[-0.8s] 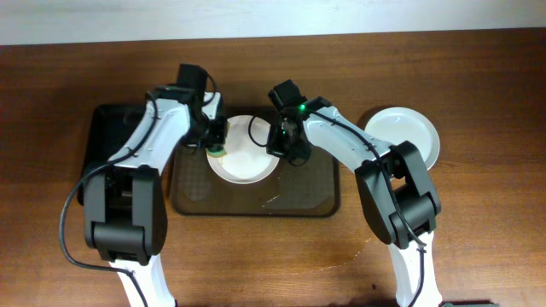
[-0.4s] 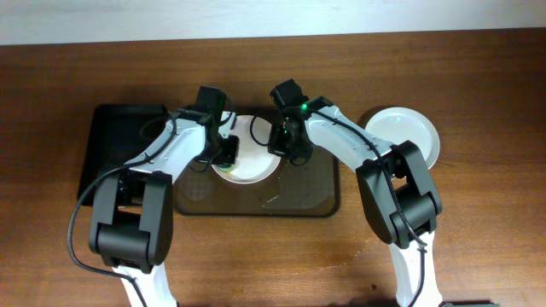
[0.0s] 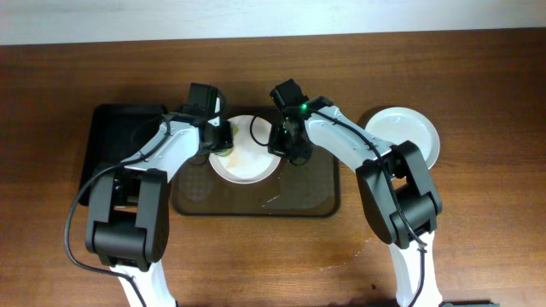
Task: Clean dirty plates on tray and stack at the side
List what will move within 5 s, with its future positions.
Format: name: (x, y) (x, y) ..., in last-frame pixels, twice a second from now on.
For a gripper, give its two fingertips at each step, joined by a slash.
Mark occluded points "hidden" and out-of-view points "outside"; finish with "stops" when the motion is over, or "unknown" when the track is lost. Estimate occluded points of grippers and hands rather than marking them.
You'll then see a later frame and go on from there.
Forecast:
green and yellow sponge: (226, 141) (240, 134) (242, 147) (229, 154) (208, 127) (194, 111) (185, 116) (185, 116) (182, 119) (144, 136) (121, 154)
white plate: (244, 149) (244, 149) (243, 151) (243, 153) (242, 154) (255, 144) (276, 126) (272, 133) (362, 139) (400, 141) (401, 141)
robot's left gripper: (222, 141)/(222, 141) (243, 137)/(243, 137) (225, 163)/(225, 163) (227, 141)/(227, 141) (237, 131)/(237, 131) (191, 117)/(191, 117) (187, 119)/(187, 119) (186, 119)/(186, 119) (183, 120)/(183, 120) (149, 128)/(149, 128) (102, 156)/(139, 137)
robot's right gripper: (280, 154)/(280, 154) (280, 154)/(280, 154) (278, 156)/(278, 156) (278, 155)/(278, 155) (277, 156)/(278, 156) (318, 133)/(318, 133) (298, 126)/(298, 126) (300, 138)/(300, 138) (433, 145)/(433, 146) (400, 137)/(426, 157) (358, 129)/(390, 141)

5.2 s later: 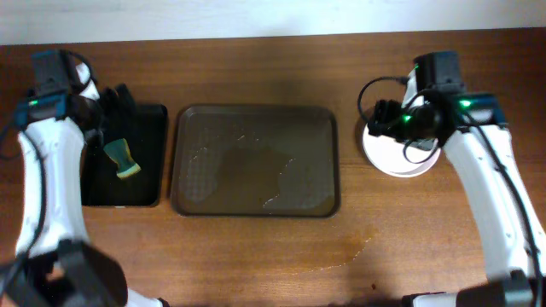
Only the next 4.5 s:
robot's left gripper: (99, 126)/(136, 104) (93, 110)/(132, 88) (94, 110)/(132, 88) (94, 110)/(132, 88) (94, 110)/(132, 88) (89, 116)/(128, 94) (124, 172)/(173, 172) (142, 189)/(189, 199) stops
robot's right gripper: (369, 123)/(404, 133) (434, 164)/(493, 167) (426, 137)/(484, 136) (385, 181)/(430, 176) (379, 187)/(422, 183) stops

